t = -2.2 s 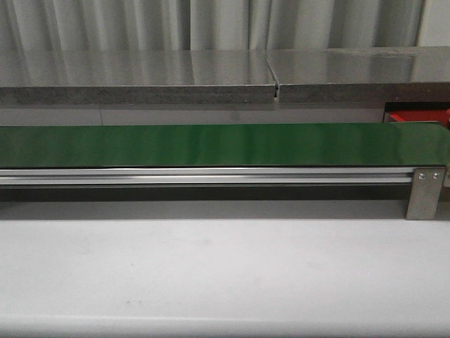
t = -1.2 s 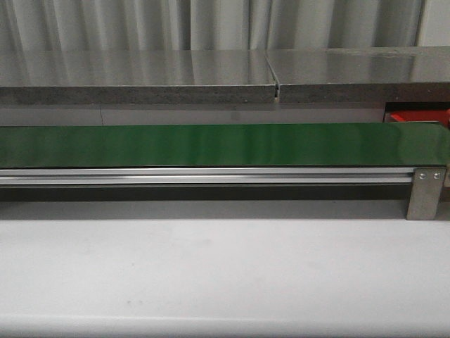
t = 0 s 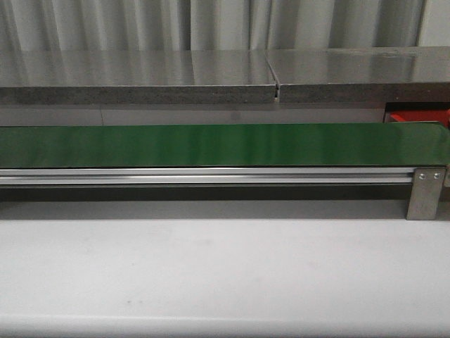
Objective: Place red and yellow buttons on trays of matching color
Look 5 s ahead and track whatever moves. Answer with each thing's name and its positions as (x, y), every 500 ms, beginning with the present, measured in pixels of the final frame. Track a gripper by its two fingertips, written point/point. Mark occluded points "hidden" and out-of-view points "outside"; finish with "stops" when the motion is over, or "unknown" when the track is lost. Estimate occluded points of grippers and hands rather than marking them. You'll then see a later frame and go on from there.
red push button: hidden hidden hidden hidden (4, 129) (20, 128) (41, 128) (61, 128) (83, 127) (104, 127) (126, 127)

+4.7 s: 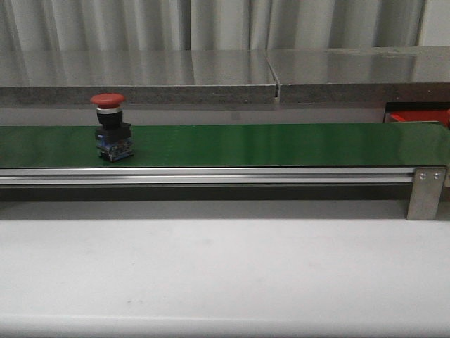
red push button: (112, 127) (134, 127) (156, 127) (177, 127) (199, 127) (220, 127) (242, 127) (263, 127) (286, 126) (308, 126) (342, 95)
yellow push button: hidden hidden hidden hidden (0, 141) (4, 135) (12, 127) (31, 126) (51, 126) (72, 126) (93, 126)
robot's right gripper: outside outside outside outside outside outside outside (346, 26)/(385, 31) (312, 75)/(345, 76) (296, 101)/(326, 101) (300, 99)/(318, 99)

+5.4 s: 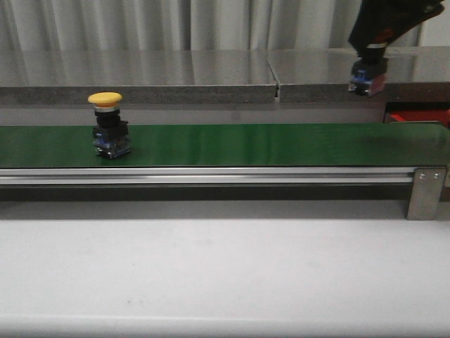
yellow push button: (110, 125) (131, 125) (154, 125) (177, 125) (200, 125) (219, 125) (239, 125) (261, 124) (284, 124) (303, 122) (309, 120)
robot's right gripper: (358, 38)/(377, 39) outside outside outside outside outside outside (402, 41)/(443, 51) (317, 71)/(352, 74) (289, 100)/(316, 100) (302, 73)/(322, 73)

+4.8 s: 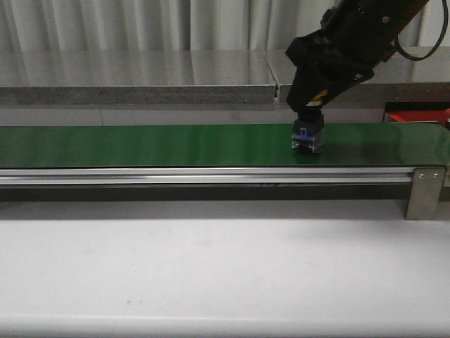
robot's right gripper: (293, 98)/(312, 98) (363, 52)/(386, 53) outside outside outside outside outside outside outside outside outside

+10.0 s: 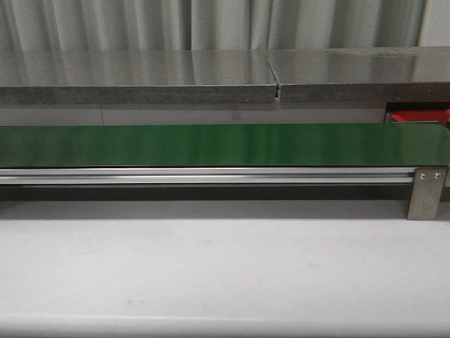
yellow push button: hidden hidden hidden hidden (3, 125) (16, 124) (35, 124) (55, 123) (74, 123) (94, 123) (114, 123)

